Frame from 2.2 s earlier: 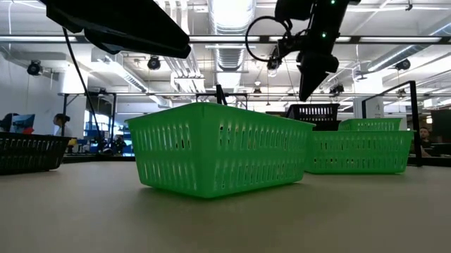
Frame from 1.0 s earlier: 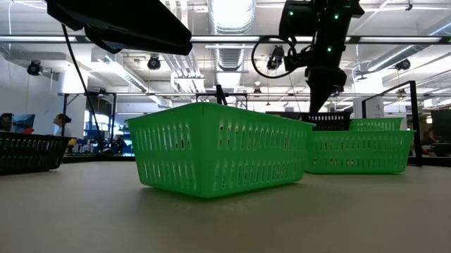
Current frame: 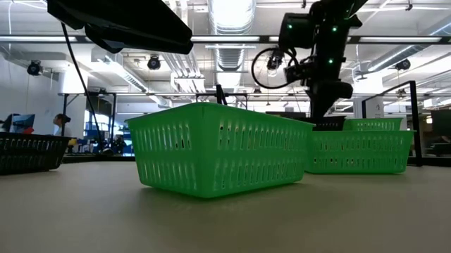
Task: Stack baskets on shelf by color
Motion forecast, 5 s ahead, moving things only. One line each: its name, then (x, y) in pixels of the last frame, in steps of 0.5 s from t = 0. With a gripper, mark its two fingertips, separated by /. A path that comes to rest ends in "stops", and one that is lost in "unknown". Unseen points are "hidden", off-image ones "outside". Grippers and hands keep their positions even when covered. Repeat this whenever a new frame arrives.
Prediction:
green slotted basket: (357, 152) (357, 152) (357, 152) (357, 152) (357, 152) (352, 146) (324, 81) (349, 99) (363, 112) (368, 117) (368, 122)
robot's right gripper: (314, 122)/(313, 122) (310, 123)/(310, 123) (310, 121)/(308, 119) (348, 96)/(337, 95) (416, 128)/(387, 124) (399, 144)/(389, 142) (340, 59)/(340, 59) (359, 95)/(358, 95) (372, 102)/(372, 102) (375, 109)/(373, 108) (375, 114)/(368, 112)

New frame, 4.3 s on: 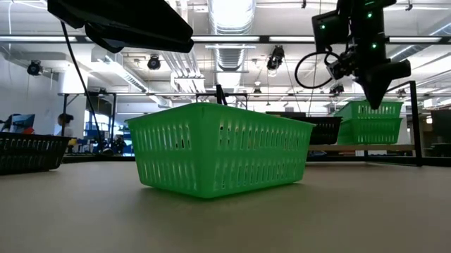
green slotted basket: (368, 115) (368, 120) (368, 125) (369, 129) stops
yellow slotted basket: hidden hidden hidden hidden hidden hidden hidden hidden (412, 88) (258, 70) (254, 98)
robot's left gripper: (189, 48)/(188, 41) (189, 48)/(188, 41) (189, 48)/(188, 41) (189, 48)/(188, 41) (189, 48)/(188, 41) (186, 47)/(184, 39) (184, 50)/(182, 44) (181, 60)/(179, 53) (169, 39)/(164, 28) (165, 32)/(160, 21) (165, 33)/(160, 22)
robot's right gripper: (374, 107)/(374, 107) (378, 107)/(371, 106) (372, 119)/(369, 118) (369, 118)/(368, 117) (364, 107)/(363, 105) (401, 72)/(399, 74) outside outside outside (255, 67)/(255, 67) (251, 95)/(251, 95)

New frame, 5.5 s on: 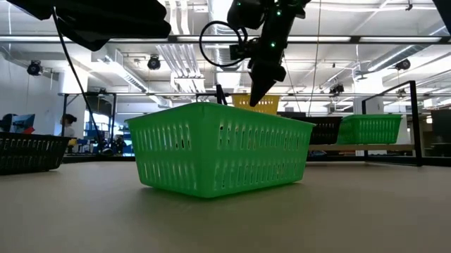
yellow slotted basket: (256, 108) (254, 122) (254, 128) (254, 128) (254, 128) (254, 128) hidden (254, 128) hidden hidden (254, 128)
green slotted basket: (219, 149) (219, 149) (219, 149) (219, 147) (217, 140) (215, 132) (262, 83) (305, 65) (338, 80) (345, 83) (352, 86)
robot's left gripper: (165, 32)/(160, 21) (165, 32)/(160, 21) (143, 18)/(131, 5) (122, 37)/(90, 25) (174, 116)/(133, 122) (178, 145)/(175, 146) (188, 58)/(188, 58) (204, 37)/(204, 37) (280, 14)/(253, 23) outside (199, 53)/(201, 61)
robot's right gripper: (253, 105)/(253, 104) (253, 97)/(253, 95) (257, 83)/(256, 82) outside outside outside/(417, 65) (375, 76)/(338, 51) (352, 108)/(328, 90) (415, 157)/(414, 156) (401, 73)/(401, 73) (346, 78)/(346, 78)

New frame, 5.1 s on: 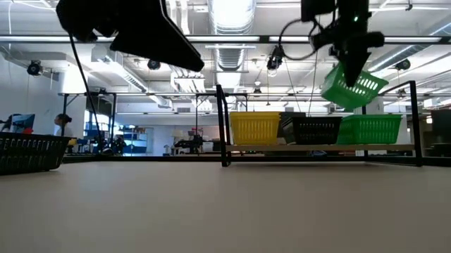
green slotted basket: (353, 86) (360, 100) (362, 110) (363, 122) (364, 127) stops
black slotted basket: (25, 153) (25, 153) (25, 153) (25, 153) (25, 153) (25, 153) (29, 152) (46, 148) (151, 95) (277, 60) (316, 70)
robot's left gripper: (196, 58)/(199, 67) (197, 54)/(200, 62) (196, 52)/(199, 59) (197, 52)/(199, 59) (197, 47)/(200, 53) (82, 8)/outside outside outside (99, 111)/(99, 111) (310, 17)/(310, 17) (332, 72)/(332, 72)
robot's right gripper: (349, 85)/(349, 85) (363, 103)/(363, 103) (367, 106)/(362, 105) (355, 98)/(353, 95) (363, 101)/(363, 100) (335, 71)/(335, 71) (390, 69)/(390, 69) (397, 40)/(397, 40) (402, 24)/(402, 24) outside outside

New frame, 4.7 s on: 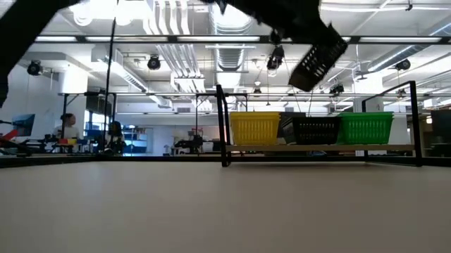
black slotted basket: (318, 59) (314, 77) (311, 96) (307, 114) (308, 119) (309, 123) (309, 125) (309, 127) stops
robot's left gripper: (331, 34)/(331, 34) (324, 80)/(324, 80) (320, 95)/(320, 95) (319, 95)/(321, 96) (309, 87)/(314, 89) (311, 96)/(314, 97) (308, 108)/(310, 110) (316, 96)/(317, 97) (309, 109)/(310, 110) (321, 104)/(322, 105) (273, 38)/(274, 38)

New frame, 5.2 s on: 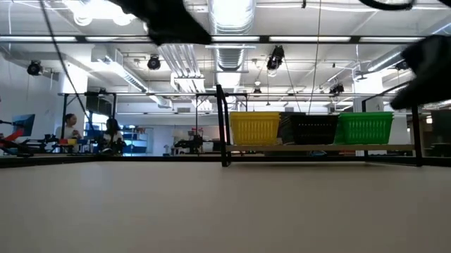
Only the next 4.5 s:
robot's left gripper: (225, 39)/(225, 39) (139, 40)/(139, 40) (110, 47)/(110, 47) (112, 67)/(112, 67) (114, 67)/(114, 67) (114, 69)/(114, 69) (114, 74)/(114, 74) (117, 79)/(117, 79) (117, 84)/(117, 84) (117, 86)/(117, 86)
robot's right gripper: (402, 112)/(402, 112) (335, 27)/(335, 27) (356, 32)/(356, 32) (367, 53)/(367, 53) (370, 63)/(370, 63) (356, 72)/(356, 72) (352, 79)/(352, 79) stops

